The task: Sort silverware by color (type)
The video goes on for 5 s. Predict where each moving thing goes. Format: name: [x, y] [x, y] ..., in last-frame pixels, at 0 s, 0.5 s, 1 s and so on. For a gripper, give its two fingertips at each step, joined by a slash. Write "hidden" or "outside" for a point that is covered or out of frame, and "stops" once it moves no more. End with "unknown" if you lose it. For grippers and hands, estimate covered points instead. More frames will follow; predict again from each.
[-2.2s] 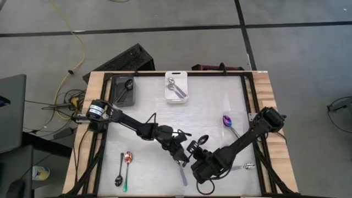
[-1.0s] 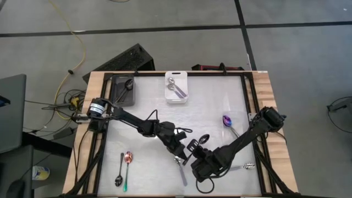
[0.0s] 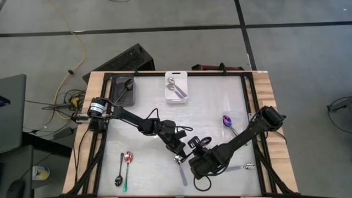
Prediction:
black spoon: [197, 149] [198, 145] [199, 141] [189, 126] [170, 109] [132, 95] [124, 91] hidden hidden hidden [125, 90]
robot's left gripper: [187, 158]/[187, 158] [187, 157]/[187, 157] [190, 151]/[190, 151] [190, 135]/[190, 135] [163, 116]/[163, 116] [123, 98]/[123, 98] [114, 92]/[114, 92] [120, 95]/[120, 95] [117, 94]/[119, 95] [119, 95]/[123, 97] [150, 106]/[152, 109]
robot's right gripper: [194, 150]/[194, 150] [194, 151]/[193, 149] [204, 151]/[200, 145] [218, 152]/[215, 145] [212, 157]/[211, 149] [205, 155]/[204, 146] [204, 156]/[203, 148] [205, 156]/[204, 148] [203, 155]/[203, 146] [202, 156]/[202, 147] [194, 162]/[194, 153]

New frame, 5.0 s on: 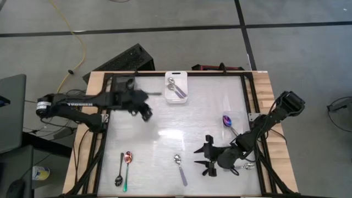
silver spoon with gray handle: [240, 167] [240, 167] [240, 167] [240, 167] [240, 167] [239, 169] [213, 160] [179, 102] [179, 82] [176, 84] [176, 87]
robot's left gripper: [150, 106]/[152, 109] [168, 142]/[168, 146] [175, 148]/[175, 152] [176, 146]/[176, 151] [176, 146]/[176, 150] [176, 146]/[175, 150] [175, 147]/[175, 152] [169, 156]/[168, 160] [168, 155]/[167, 159] [161, 147]/[161, 152] [161, 147]/[161, 152]
robot's right gripper: [194, 162]/[194, 153] [215, 170]/[217, 162] [245, 181]/[244, 172] [244, 175]/[242, 167] [242, 172]/[240, 166] [240, 171]/[239, 169] [214, 166]/[214, 165] [176, 103]/[176, 102] [175, 83]/[174, 82] stops

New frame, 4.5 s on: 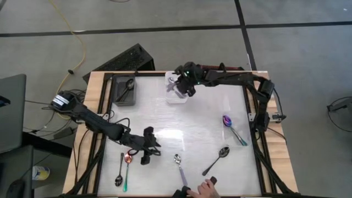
robot's left gripper: [161, 147]/[161, 152] [161, 147]/[161, 152] [161, 147]/[161, 152] [163, 144]/[163, 148] [163, 147]/[164, 150] [144, 164]/[145, 166] [129, 165]/[131, 167] [128, 169]/[130, 171] [127, 168]/[129, 170] [128, 168]/[130, 170] [133, 167]/[135, 168]
robot's right gripper: [176, 85]/[175, 83] [177, 84]/[175, 81] [179, 93]/[176, 87] [198, 149]/[197, 142] [195, 181]/[193, 172] [198, 189]/[196, 181] [195, 186]/[193, 177] stops

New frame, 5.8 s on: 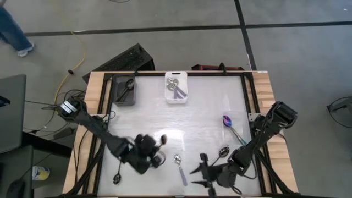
iridescent spoon: [157, 151] [175, 135] [175, 132] [177, 132] [196, 131] [222, 125] [231, 127] [234, 128] stops
robot's left gripper: [160, 149]/[160, 149] [178, 133]/[178, 133] [177, 129]/[177, 129] [177, 128]/[177, 128] [175, 135]/[177, 140] [170, 138]/[172, 143] stops
robot's right gripper: [191, 183]/[190, 174] [176, 155]/[178, 148] [172, 138]/[176, 132] [174, 133]/[174, 133] [192, 131]/[192, 131] [232, 132]/[232, 131] [238, 135]/[239, 135] [239, 136]/[240, 135] [238, 135]/[240, 134] [237, 135]/[241, 133] [229, 130]/[229, 130]

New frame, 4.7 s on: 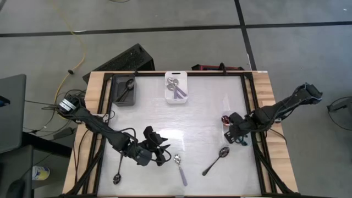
black spoon: [217, 160] [217, 160] [217, 160] [217, 160] [217, 160] [215, 161] [214, 162] [207, 161] [173, 135] [133, 102] [123, 91]
robot's left gripper: [169, 140]/[171, 145] [169, 140]/[171, 145] [169, 141]/[171, 145] [180, 157]/[181, 163] [210, 168]/[210, 173] [216, 159]/[217, 164] [210, 156]/[210, 158] [208, 159]/[208, 159] [177, 132]/[177, 132] [135, 100]/[135, 100] [121, 94]/[121, 94]
robot's right gripper: [230, 135]/[233, 133] [229, 130]/[229, 129] [233, 126]/[234, 125] [220, 137]/[220, 137] [219, 145]/[219, 144] [222, 146]/[222, 145] [222, 144]/[222, 144] [222, 144]/[222, 144] [220, 141]/[221, 140] [220, 139]/[220, 139] [218, 135]/[218, 134]

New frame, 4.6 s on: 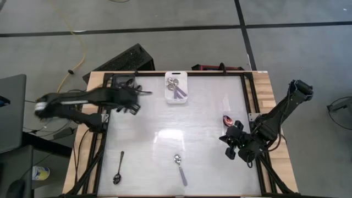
silver spoon with gray handle: [181, 169] [181, 169] [181, 169] [181, 169] [181, 169] [181, 169] [181, 169] [181, 169] [181, 169] [181, 169] [178, 159]
robot's left gripper: [131, 99]/[131, 99] [122, 93]/[122, 93] [123, 88]/[123, 88] [121, 85]/[124, 86] [135, 97]/[137, 99] [155, 131]/[156, 134] [175, 172]/[173, 175] [183, 170]/[180, 172] [183, 169]/[180, 171] [180, 167]/[179, 169] [178, 163]/[178, 163]
robot's right gripper: [219, 139]/[219, 138] [217, 134]/[217, 134] [217, 135]/[217, 134] [216, 134]/[217, 134] [216, 134]/[217, 134] [204, 147]/[204, 147] [195, 169]/[195, 169] [202, 176]/[202, 176] stops

